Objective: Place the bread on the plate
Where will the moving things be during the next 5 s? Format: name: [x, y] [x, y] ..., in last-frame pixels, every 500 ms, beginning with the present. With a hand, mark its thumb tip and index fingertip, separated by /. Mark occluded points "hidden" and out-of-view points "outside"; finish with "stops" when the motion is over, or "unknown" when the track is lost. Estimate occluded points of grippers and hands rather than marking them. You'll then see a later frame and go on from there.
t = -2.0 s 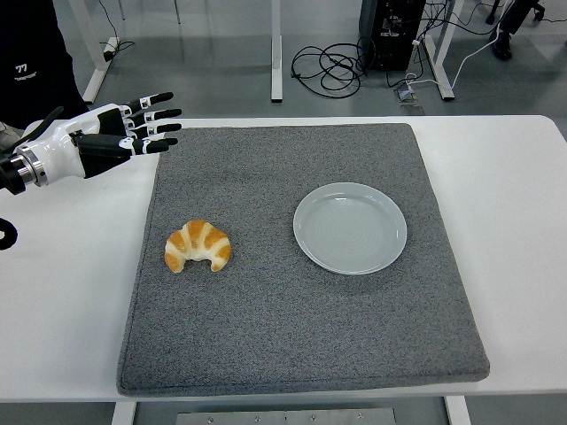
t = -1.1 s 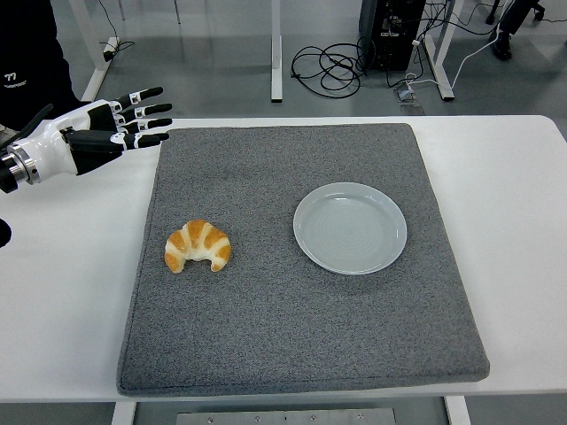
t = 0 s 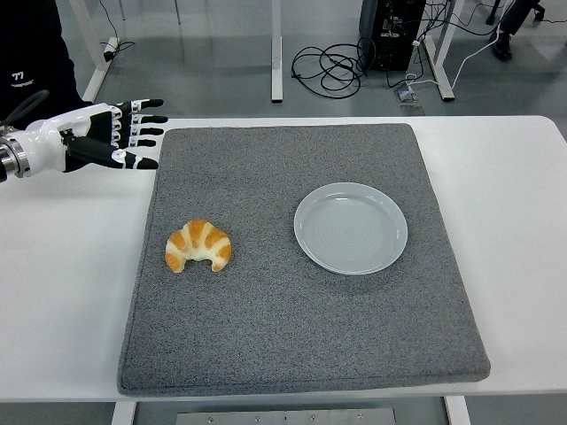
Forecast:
croissant bread: [198, 245] [198, 245] [198, 245] [198, 245] [198, 245] [198, 245] [198, 245] [198, 245] [198, 245] [198, 240] [199, 217]
black and white robot hand: [158, 166]/[163, 102] [154, 206]/[184, 124] [161, 218]/[197, 136] [182, 238]/[221, 159] [200, 236]/[221, 160] [191, 242]/[214, 167] [187, 250]/[224, 174] [197, 264]/[235, 188] [198, 268]/[234, 195] [203, 263]/[231, 210] [207, 233]/[228, 204]

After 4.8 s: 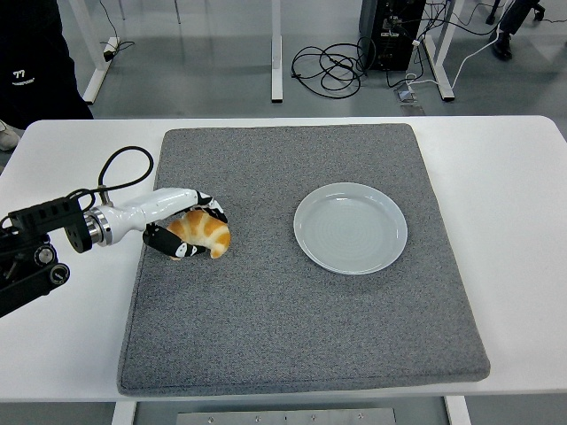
croissant bread: [198, 234] [199, 195] [242, 136] [284, 169] [320, 198] [319, 198] [322, 199] [326, 212] stops
black and white robot hand: [206, 250]/[227, 221] [207, 212]/[229, 182] [249, 155]/[273, 126] [290, 186]/[314, 160] [325, 214]/[349, 189] [324, 215]/[347, 187] [327, 214]/[351, 179] [328, 219]/[357, 163] [330, 205]/[356, 131] [296, 159]/[310, 81] [219, 92]/[214, 16]

